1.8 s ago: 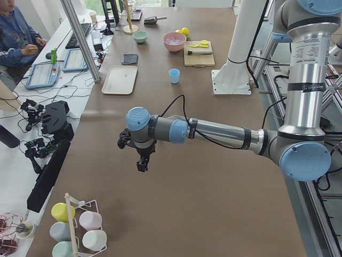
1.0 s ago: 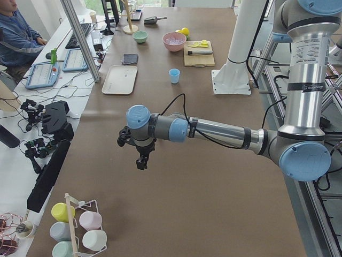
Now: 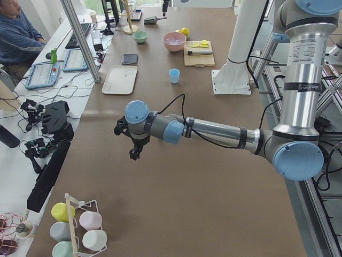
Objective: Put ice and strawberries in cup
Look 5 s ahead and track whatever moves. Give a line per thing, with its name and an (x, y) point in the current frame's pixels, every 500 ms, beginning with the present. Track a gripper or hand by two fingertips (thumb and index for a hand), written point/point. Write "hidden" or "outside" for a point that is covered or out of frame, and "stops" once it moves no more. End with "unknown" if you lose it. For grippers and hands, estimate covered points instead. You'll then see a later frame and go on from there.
clear ice cube: (172, 43) (172, 43) (172, 43) (172, 43) (172, 43) (172, 43) (172, 43) (170, 42) (168, 40) (170, 50) (172, 61)
hand on the right: (42, 42)/(45, 43) (42, 42)/(46, 43) (43, 42)/(46, 43) (43, 41)/(47, 43) (44, 41)/(47, 43) (44, 41)/(47, 43) (43, 42)/(46, 45) (41, 43)/(44, 46) (39, 43)/(42, 46) (34, 41)/(37, 46) (29, 39)/(32, 45)
robot's right gripper: (164, 21)/(166, 17) (166, 32)/(169, 27) (169, 37)/(172, 33) (170, 42)/(172, 38) (172, 45)/(173, 42) (172, 46)/(173, 43) (172, 46)/(173, 44) (171, 44)/(171, 43) (168, 43)/(168, 42) (169, 53)/(170, 51) (172, 64)/(172, 62)

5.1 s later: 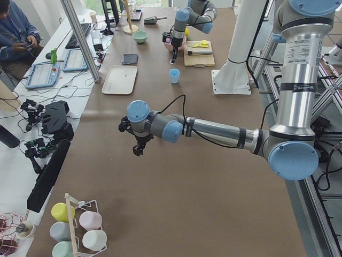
hand on the right: (29, 39)/(31, 44) (29, 39)/(31, 44) (29, 39)/(31, 44) (30, 39)/(31, 44) (29, 37)/(32, 42) (27, 28)/(28, 29) (24, 19)/(25, 17) (22, 11)/(22, 7) stops
robot's right gripper: (172, 64)/(172, 63) (174, 69)/(174, 67) (173, 69)/(174, 66) (172, 65)/(174, 58) (171, 51)/(171, 44) (171, 44)/(170, 38) (171, 41)/(171, 35) (171, 41)/(172, 36) (171, 42)/(172, 37) (173, 44)/(174, 39) (174, 45)/(175, 41)

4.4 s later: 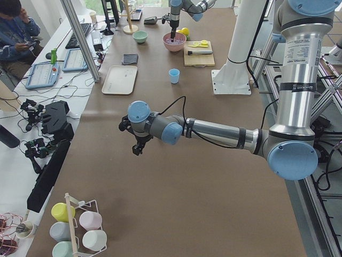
clear ice cube: (174, 42) (174, 42) (173, 41) (172, 39) (172, 38) (171, 46) (170, 56) (169, 65) hidden hidden hidden
hand on the left: (27, 44)/(30, 47) (27, 44)/(30, 47) (27, 44)/(30, 47) (27, 44)/(30, 47) (27, 44)/(30, 47) (28, 50)/(31, 52) (30, 55)/(32, 58) (31, 60)/(33, 63) outside outside outside
hand on the right: (22, 12)/(22, 8) (22, 12)/(22, 8) (22, 12)/(22, 8) (22, 12)/(22, 8) (21, 12)/(22, 8) (26, 22)/(27, 20) (31, 33)/(32, 34) (35, 42)/(37, 46) (36, 44)/(38, 47) (37, 45)/(39, 48) (38, 45)/(41, 48)
robot's right gripper: (172, 44)/(174, 39) (173, 45)/(174, 40) (174, 45)/(175, 42) (174, 43)/(174, 41) (172, 40)/(172, 38) (168, 45)/(169, 42) (168, 57)/(168, 54) (169, 68)/(169, 64) (173, 72)/(173, 68) (173, 73)/(172, 67) (171, 65)/(171, 59)

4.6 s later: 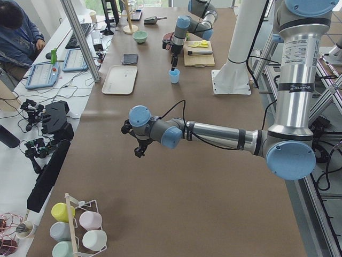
robot's left gripper: (143, 155)/(153, 141) (142, 155)/(153, 141) (140, 150)/(151, 138) (141, 150)/(150, 135) (142, 151)/(150, 136) (146, 148)/(150, 133) (152, 142)/(156, 129) (154, 136)/(158, 124) (154, 137)/(158, 126) (156, 137)/(160, 127) (157, 137)/(160, 130)
robot's right gripper: (172, 72)/(172, 66) (170, 60)/(170, 53) (164, 38)/(163, 32) (166, 21)/(164, 15) (175, 9)/(174, 4) (178, 6)/(176, 1) stops

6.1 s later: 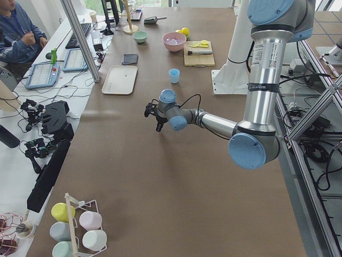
reacher stick with green handle: (63, 40) (63, 40) (55, 37) (43, 33) (33, 29) (35, 30) (35, 28) (35, 27) (32, 26) (26, 25) (21, 23)
hand on the right: (42, 43)/(44, 47) (52, 37)/(57, 38) (53, 32)/(58, 32) (48, 26)/(53, 26) (43, 21)/(48, 22) (40, 20)/(45, 21) (36, 15)/(40, 13) (34, 15)/(38, 14) (30, 19)/(34, 17) (24, 22)/(27, 20) (22, 27)/(26, 25)
robot's left gripper: (159, 130)/(160, 126) (161, 107)/(162, 102) (175, 83)/(176, 78) (180, 74)/(180, 70) (175, 72)/(175, 68) (174, 73)/(175, 67) (172, 77)/(174, 65) (159, 93)/(162, 82) (144, 123)/(150, 111) (130, 151)/(140, 137) (135, 178)/(145, 163)

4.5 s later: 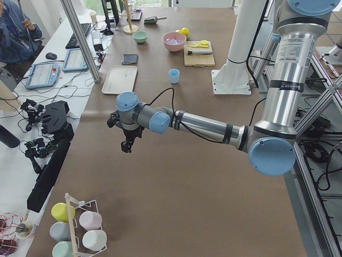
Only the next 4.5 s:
reacher stick with green handle: (26, 25) (21, 23) (17, 21) (20, 21) (22, 21) (25, 21) (29, 22) stops
hand on the left: outside outside (17, 18)/(21, 19) (19, 18)/(23, 19) (22, 18)/(26, 19) (20, 15)/(24, 17) (11, 9)/(14, 11) (6, 5)/(9, 7) stops
hand on the right: (24, 22)/(27, 20) (22, 28)/(26, 25) (21, 32)/(24, 31) (23, 32)/(26, 31) (25, 32)/(29, 31) (27, 31)/(30, 30) (29, 29)/(32, 28) stops
robot's left gripper: (130, 151)/(140, 138) (135, 179)/(145, 163) (138, 190)/(146, 172) (143, 194)/(150, 176) stops

